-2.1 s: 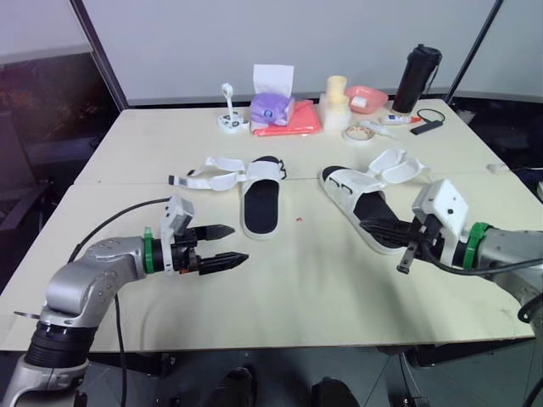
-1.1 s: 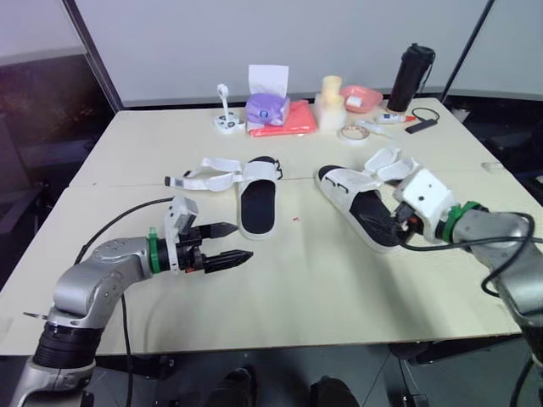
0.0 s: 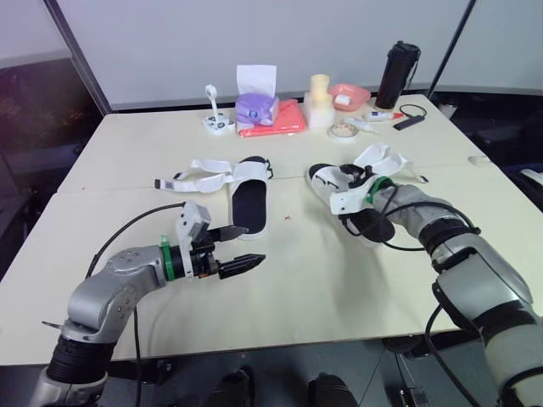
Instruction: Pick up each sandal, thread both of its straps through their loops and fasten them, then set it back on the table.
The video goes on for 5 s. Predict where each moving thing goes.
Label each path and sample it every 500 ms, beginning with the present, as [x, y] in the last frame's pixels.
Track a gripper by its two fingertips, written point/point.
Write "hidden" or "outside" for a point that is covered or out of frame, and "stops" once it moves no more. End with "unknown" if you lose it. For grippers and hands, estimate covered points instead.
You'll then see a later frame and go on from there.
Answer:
white sandal with black insole: [357, 196] [349, 200] [339, 226] [333, 267] [334, 274] [336, 275] [339, 276] stops
left gripper: [249, 230]/[266, 256] [248, 228]/[265, 253] [251, 221]/[266, 246] [255, 216]/[269, 242] [261, 225]/[273, 258] [271, 274]/[277, 286] [284, 287]/[288, 293] [287, 290]/[292, 294] stops
right gripper: [339, 169]/[344, 186] [330, 181]/[335, 187] [316, 209]/[321, 212] [307, 247]/[312, 249] [338, 240]/[350, 274] [360, 206]/[355, 248] [368, 205]/[352, 238] [349, 215]/[331, 221] [318, 209]/[307, 208] [322, 192]/[308, 178] [317, 205]/[308, 200]

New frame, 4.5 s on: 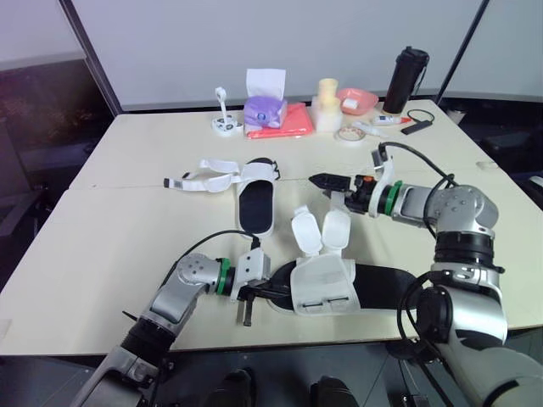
white sandal with black insole: [339, 276] [343, 276] [346, 277] [348, 283] [350, 290] [350, 290] [348, 285] [348, 282] [350, 279] [350, 280] [352, 283]
left gripper: [286, 290]/[291, 294] [288, 289]/[293, 292] [290, 287]/[295, 291] [292, 287]/[297, 291] [294, 287]/[299, 291] [294, 292]/[299, 296] stops
right gripper: [322, 192]/[308, 178] [317, 205]/[308, 200] [316, 224]/[312, 231] [335, 266]/[339, 300] [355, 307]/[365, 370] [343, 322]/[337, 364] [328, 316]/[317, 337] [333, 304]/[329, 306] [339, 250]/[336, 251] [339, 259]/[336, 261] [341, 264]/[338, 265]

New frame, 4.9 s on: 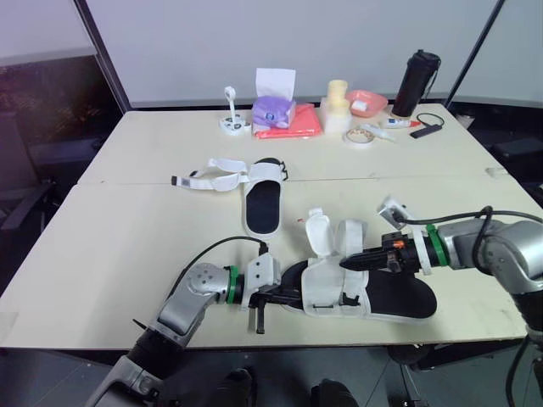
right gripper: [342, 263]/[339, 264] [337, 269]/[334, 271] [337, 292]/[334, 294] [365, 287]/[361, 316] [367, 297]/[361, 331] [361, 313]/[352, 345] [356, 329]/[344, 360] [350, 329]/[341, 347] [344, 330]/[339, 334] [357, 340]/[356, 346] [355, 318]/[355, 323]

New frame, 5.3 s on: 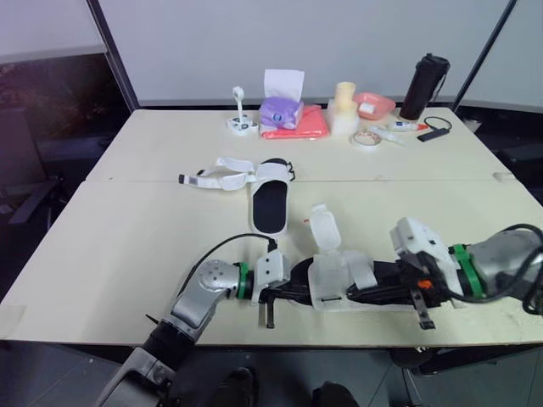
right gripper: [348, 292]/[347, 297] [341, 261]/[335, 274] [344, 234]/[330, 256] [344, 227]/[330, 239] [345, 221]/[338, 227] [346, 216]/[343, 217] [347, 216]/[344, 217] [344, 224]/[340, 225] [345, 240]/[341, 242] [362, 220]/[351, 230] [348, 221]/[334, 233]

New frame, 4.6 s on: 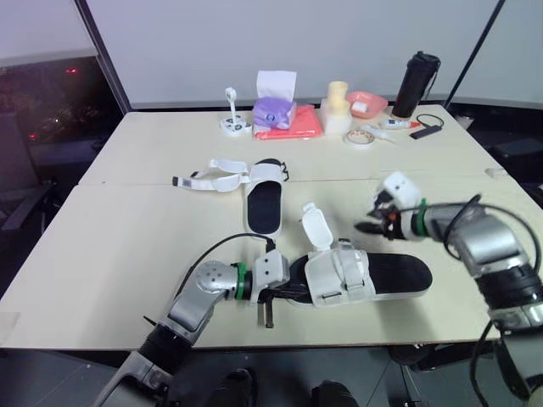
white sandal with black insole: [352, 271] [352, 272] [352, 273] [352, 271] [351, 270] [352, 270] [357, 276] [363, 283] stops
right gripper: [367, 214]/[354, 226] [344, 223]/[329, 234] [321, 232]/[305, 243] [306, 221]/[295, 228] [292, 209]/[285, 212] [286, 197]/[281, 198] [307, 257]/[304, 260] [331, 309]/[333, 344] [337, 317]/[335, 353] [339, 315]/[330, 344] [329, 289]/[321, 306]

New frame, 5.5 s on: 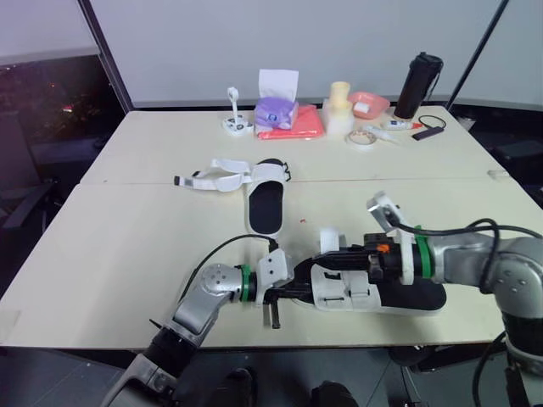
right gripper: [316, 258]/[311, 259] [314, 274]/[310, 276] [314, 269]/[310, 271] [315, 265]/[311, 267] [316, 262]/[312, 264] [318, 261]/[313, 263] [317, 260]/[313, 261] [316, 257]/[312, 259] [318, 259]/[314, 261] [322, 260]/[318, 262] [324, 260]/[321, 262]

